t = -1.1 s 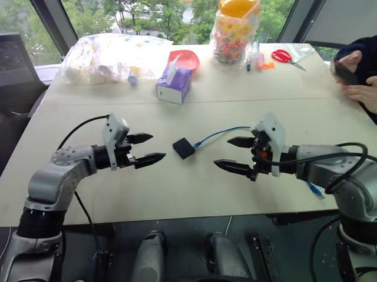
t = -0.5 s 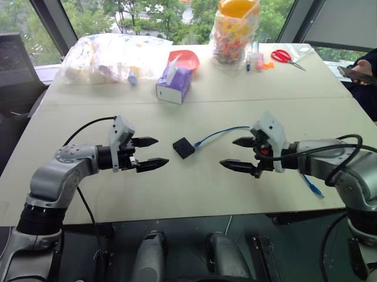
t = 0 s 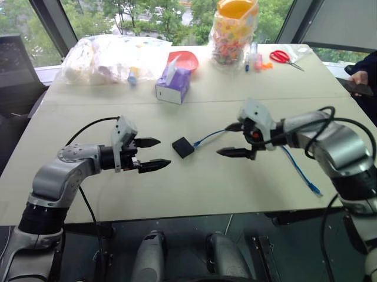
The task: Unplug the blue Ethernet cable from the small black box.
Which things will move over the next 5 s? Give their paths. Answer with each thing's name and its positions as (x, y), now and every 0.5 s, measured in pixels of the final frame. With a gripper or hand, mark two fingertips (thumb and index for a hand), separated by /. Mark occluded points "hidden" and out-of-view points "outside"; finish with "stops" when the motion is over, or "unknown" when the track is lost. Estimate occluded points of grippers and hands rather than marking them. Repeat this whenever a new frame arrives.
small black box: (184, 148) (184, 148) (182, 147) (183, 147) (178, 131) (174, 139) (172, 146) (170, 147) (171, 147) (171, 145) (171, 142)
blue Ethernet cable: (269, 137) (269, 137) (268, 139) (265, 147) (267, 145) (265, 145) (263, 148) (261, 150) (261, 151) (266, 149) (276, 143)
left gripper: (161, 142)/(171, 162) (158, 140)/(170, 160) (152, 141)/(166, 160) (149, 136)/(162, 150) (169, 133)/(176, 145) (176, 135)/(178, 143) (174, 142)/(175, 149) (172, 143)/(173, 151) (173, 142)/(174, 150) (173, 141)/(174, 149) (173, 137)/(174, 145)
right gripper: (224, 129)/(216, 152) (196, 131)/(195, 149) (193, 144)/(192, 152) (193, 148)/(191, 153) (188, 136)/(188, 140) (187, 140)/(187, 147) (192, 142)/(191, 160) (192, 147)/(189, 166) (185, 147)/(182, 158) (190, 142)/(188, 148) (204, 124)/(203, 128)
human hand on the left: (349, 79)/(355, 94) (344, 82)/(351, 96) (343, 83)/(349, 95) (348, 85)/(353, 97) (342, 83)/(349, 96) stops

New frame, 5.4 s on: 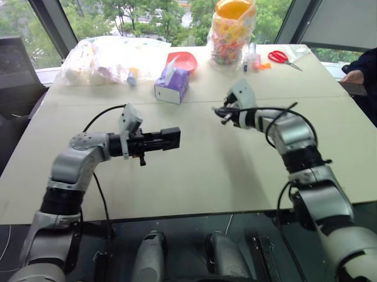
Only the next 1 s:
small black box: (170, 139) (178, 132) (184, 125)
left gripper: (173, 135)/(174, 142) (180, 128)/(182, 135) (186, 121)/(189, 127)
right gripper: (215, 109)/(214, 112) (226, 117)/(217, 126) (235, 138)/(217, 152)

